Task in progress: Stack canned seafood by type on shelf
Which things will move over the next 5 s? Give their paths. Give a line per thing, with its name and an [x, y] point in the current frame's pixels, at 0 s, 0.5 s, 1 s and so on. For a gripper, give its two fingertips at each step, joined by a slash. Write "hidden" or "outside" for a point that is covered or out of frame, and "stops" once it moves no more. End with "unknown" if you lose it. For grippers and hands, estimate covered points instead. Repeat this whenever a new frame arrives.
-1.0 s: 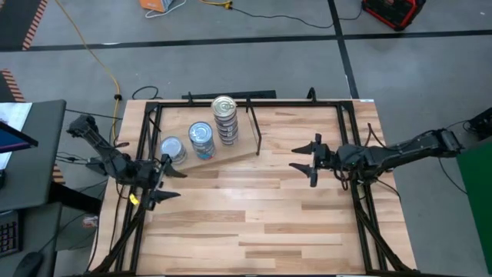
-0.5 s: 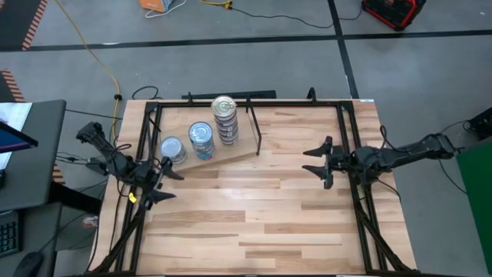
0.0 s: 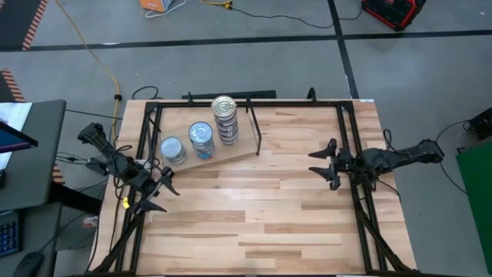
robot's left gripper: [180, 197]/[169, 211] [184, 196]/[175, 210] [192, 180]/[190, 195] [195, 179]/[192, 193] [197, 171]/[196, 185] stops
robot's right gripper: [308, 168]/[308, 155] [311, 166]/[311, 153] [310, 162]/[312, 149] [311, 152]/[314, 140] [310, 146]/[314, 136] [309, 147]/[314, 137] stops

